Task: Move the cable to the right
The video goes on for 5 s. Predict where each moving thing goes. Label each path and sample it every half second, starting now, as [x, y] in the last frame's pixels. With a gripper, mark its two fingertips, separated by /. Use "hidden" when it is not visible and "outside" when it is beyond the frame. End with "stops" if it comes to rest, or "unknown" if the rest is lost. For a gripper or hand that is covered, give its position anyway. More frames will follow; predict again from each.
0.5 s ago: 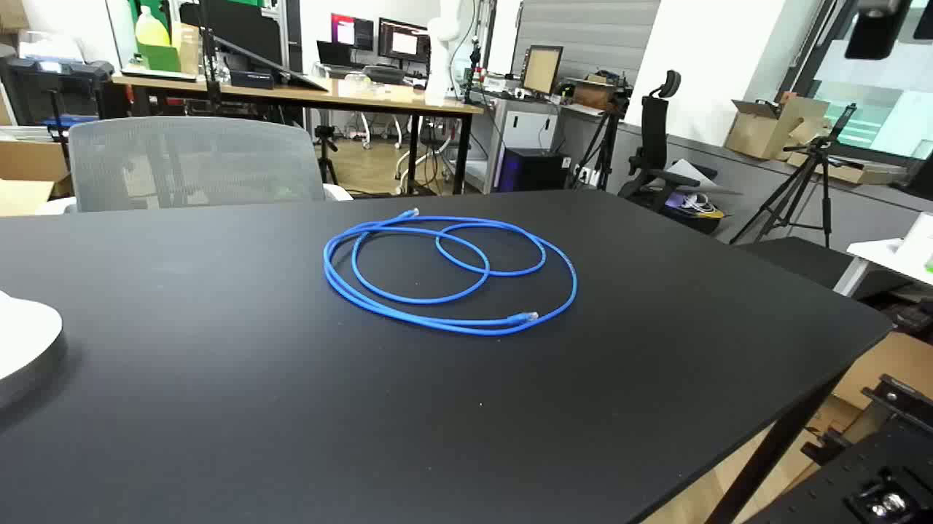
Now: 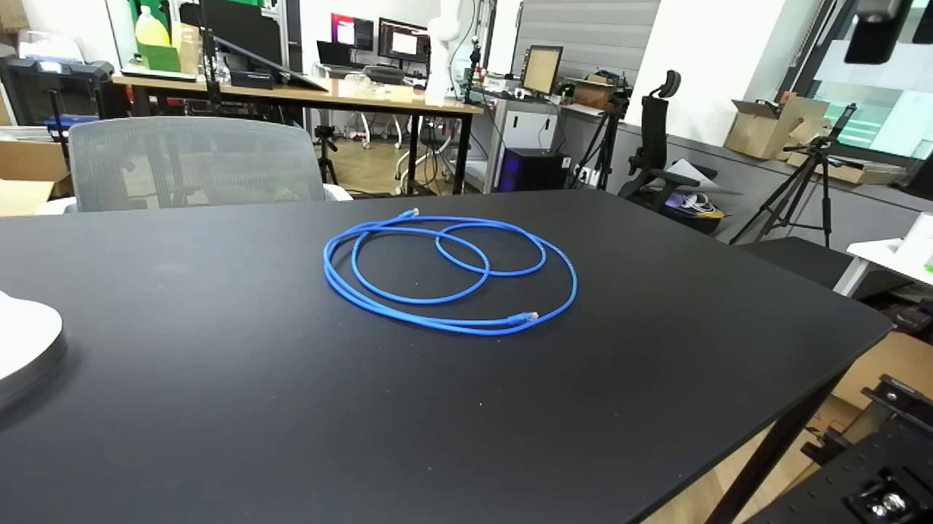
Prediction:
gripper: [928, 37]/[869, 57] [925, 37]/[866, 55] [796, 50]/[762, 49] [676, 84]/[658, 82] [670, 98]/[643, 95] [603, 141]/[564, 141] [543, 159]/[504, 164] [537, 169]/[498, 175] [538, 208]/[503, 222] [512, 222]/[478, 238] [498, 234]/[466, 249]

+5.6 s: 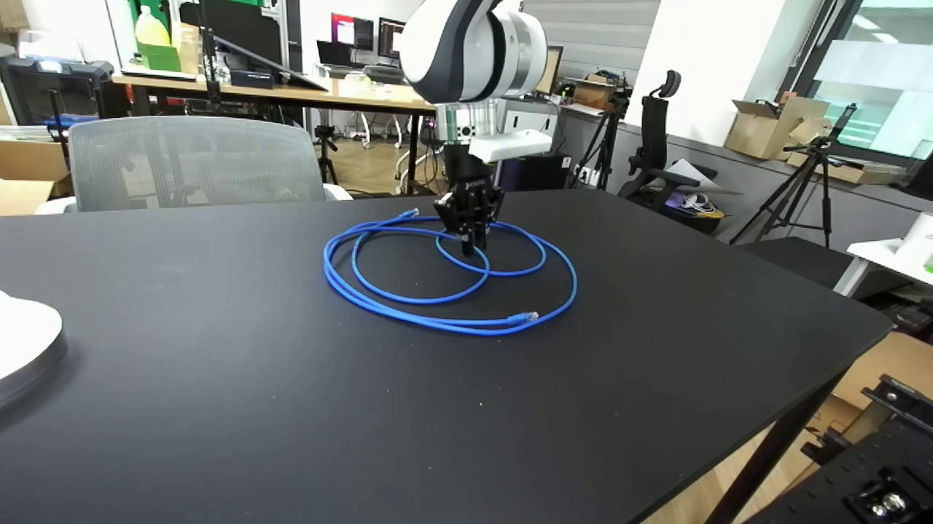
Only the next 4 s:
blue ethernet cable: [449, 272] [448, 262] [446, 252] [472, 239] [496, 230] [503, 235] [508, 243] [504, 261] [504, 261]
gripper: [480, 250]/[469, 254] [474, 240]/[472, 241] [492, 183]/[489, 183] [582, 143]/[579, 144] [656, 160]/[653, 160] [655, 183]/[651, 182] [669, 210]/[666, 208] [668, 240]/[659, 232] [667, 227]/[639, 203]

